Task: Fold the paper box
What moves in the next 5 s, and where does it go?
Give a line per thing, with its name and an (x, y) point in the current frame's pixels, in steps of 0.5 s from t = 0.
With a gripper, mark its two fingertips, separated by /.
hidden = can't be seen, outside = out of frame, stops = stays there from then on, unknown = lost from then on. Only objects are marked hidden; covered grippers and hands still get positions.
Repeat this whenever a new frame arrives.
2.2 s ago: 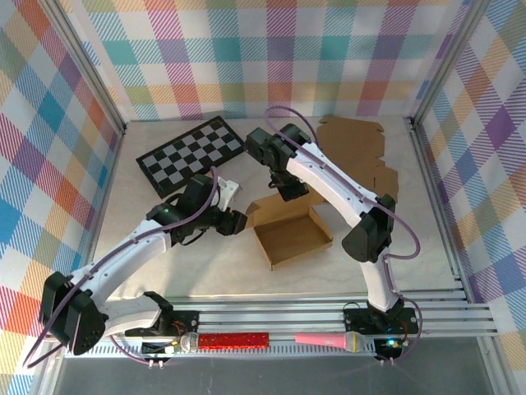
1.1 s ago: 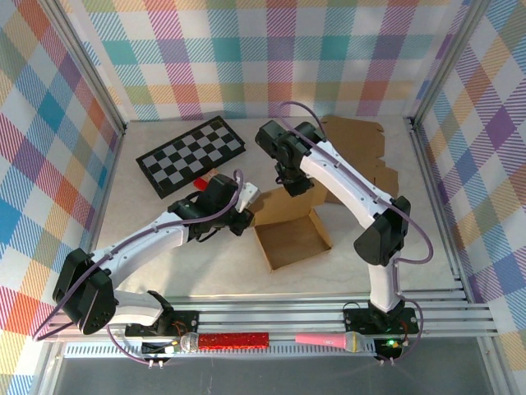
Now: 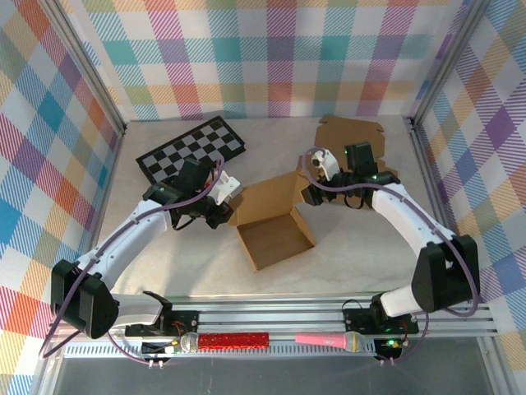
brown cardboard box with lid: (271, 220) (270, 217) (267, 214) (261, 209) (260, 197) (253, 192) (253, 196) (256, 203) (257, 207) (257, 209) (255, 217)
robot's left gripper: (231, 213)/(231, 213) (229, 211)/(229, 212) (228, 208)/(228, 208) (222, 199)/(222, 199) (224, 183)/(224, 183) (224, 185)/(226, 185) (223, 189)/(225, 189) (231, 195)/(231, 195) (230, 196)/(230, 196) (229, 198)/(230, 198) (229, 209)/(232, 210)
robot's right gripper: (301, 192)/(316, 179) (297, 182)/(304, 176) (296, 177)/(296, 177) (291, 178)/(291, 178) (286, 171)/(286, 171) (280, 179)/(280, 179) (274, 187)/(281, 186) (272, 200)/(292, 201) (295, 167)/(311, 180) (287, 182)/(299, 197) (281, 203)/(290, 213)

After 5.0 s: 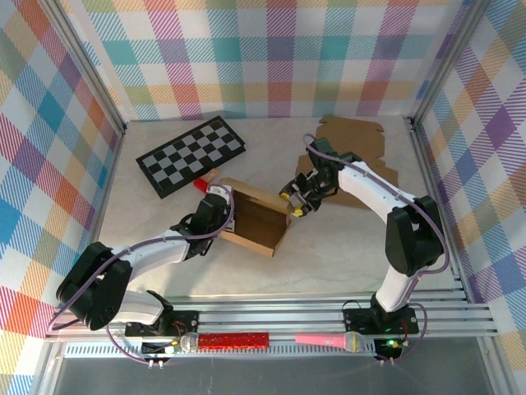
brown cardboard box with lid: (254, 217) (258, 218) (255, 217) (255, 217) (254, 217) (252, 216) (251, 214) (248, 214) (242, 220) (237, 220) (231, 228)
robot's left gripper: (229, 208)/(232, 209) (223, 223)/(227, 223) (214, 200)/(227, 198) (214, 182)/(236, 179) (237, 167)/(254, 160) (246, 172)/(253, 169) (246, 176)/(251, 174) (242, 179)/(243, 179) (238, 183)/(239, 183) (231, 185)/(231, 185) (228, 203)/(231, 201)
robot's right gripper: (281, 201)/(290, 211) (273, 220)/(281, 228) (278, 215)/(287, 225) (274, 231)/(286, 254) (271, 224)/(277, 251) (267, 220)/(271, 246) (269, 217)/(272, 243) (265, 220)/(269, 246) (260, 219)/(264, 245) (257, 224)/(260, 243) (264, 218)/(266, 231)

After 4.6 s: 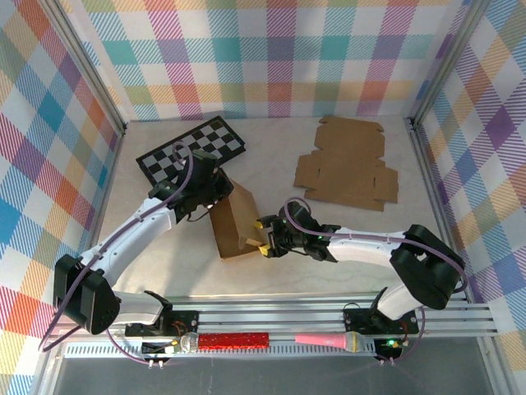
brown cardboard box with lid: (236, 220) (230, 230) (228, 232) (228, 232) (231, 232) (242, 232) (251, 231) stops
robot's left gripper: (230, 187)/(230, 187) (228, 208)/(231, 205) (236, 225)/(247, 211) (174, 196)/(191, 178) (180, 228)/(181, 227) (210, 241)/(211, 240) (186, 233)/(196, 219) (197, 214)/(208, 200) (210, 210)/(219, 197) (222, 207)/(231, 195) (195, 199)/(208, 185)
robot's right gripper: (257, 225)/(260, 244) (264, 214)/(266, 228) (272, 192)/(274, 206) (273, 209)/(280, 230) (270, 216)/(275, 239) (285, 196)/(290, 219) (301, 186)/(308, 206) (285, 195)/(293, 214) (282, 196)/(289, 214) (276, 195)/(283, 212) (274, 195)/(281, 212)

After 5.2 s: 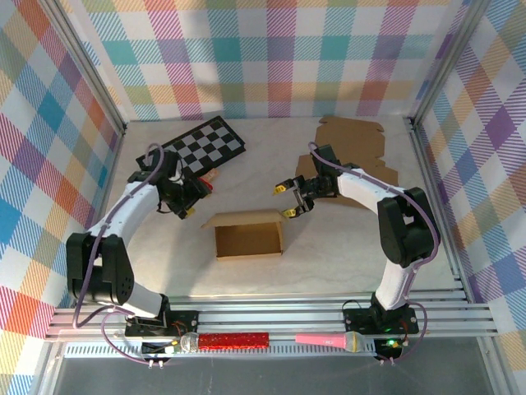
brown cardboard box with lid: (248, 235) (248, 235) (247, 234) (246, 233) (242, 231) (238, 225) (241, 226) (242, 223) (242, 218) (246, 213) (249, 215)
robot's left gripper: (195, 209)/(208, 197) (203, 218)/(217, 206) (207, 222)/(222, 210) (213, 222)/(227, 211) (215, 220)/(224, 212) (216, 209)/(224, 202) (220, 209)/(224, 205) (222, 195)/(223, 194) (224, 194)/(224, 193) (227, 189)/(227, 188) (229, 190)/(230, 189)
robot's right gripper: (274, 196)/(281, 212) (274, 196)/(281, 212) (272, 196)/(279, 213) (269, 197)/(276, 213) (267, 198)/(274, 214) (265, 196)/(272, 211) (268, 202)/(275, 216) (278, 196)/(286, 209) (279, 192)/(288, 205) (274, 192)/(282, 206) (271, 195)/(276, 202)

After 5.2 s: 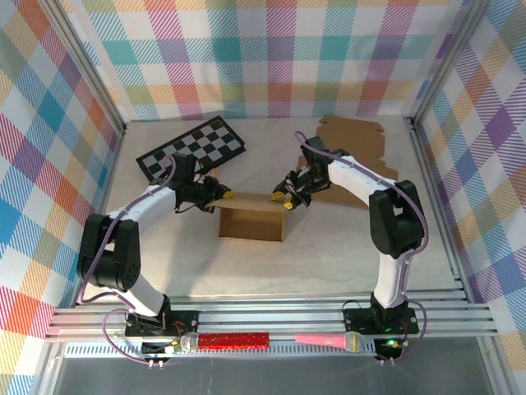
brown cardboard box with lid: (251, 216) (258, 231) (263, 237) (265, 239) (263, 241) (262, 240) (262, 236) (261, 227) (257, 221) (256, 218) (257, 216)
robot's left gripper: (231, 198)/(232, 196) (218, 222)/(224, 215) (221, 230)/(230, 223) (227, 243)/(238, 237) (226, 247)/(234, 243) (228, 242)/(235, 239) (230, 239)/(233, 237) (227, 236)/(227, 236) (225, 232)/(225, 232) (220, 226)/(225, 222) (235, 208)/(244, 214)
robot's right gripper: (273, 200)/(278, 206) (276, 212)/(282, 217) (281, 219)/(289, 224) (284, 222)/(291, 226) (287, 219)/(303, 224) (286, 229)/(301, 233) (287, 228)/(302, 235) (280, 216)/(295, 226) (270, 212)/(280, 222) (267, 207)/(273, 214) (271, 205)/(276, 215)

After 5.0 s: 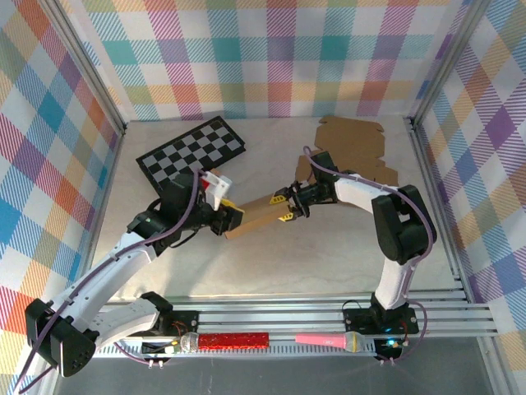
brown cardboard box with lid: (257, 216) (268, 225) (269, 228) (270, 229) (273, 230) (278, 230) stops
robot's left gripper: (235, 207)/(243, 213) (250, 232)/(253, 248) (248, 218)/(253, 239) (249, 222)/(254, 244) (252, 223)/(256, 243) (256, 220)/(260, 238) (260, 219)/(264, 237) stops
robot's right gripper: (271, 204)/(276, 215) (279, 216)/(284, 228) (282, 219)/(286, 230) (282, 219)/(287, 231) (285, 224)/(289, 236) (296, 207)/(303, 229) (306, 197)/(320, 218) (324, 200)/(337, 203) (312, 211)/(327, 203) (306, 212)/(320, 202) (308, 211)/(320, 202)

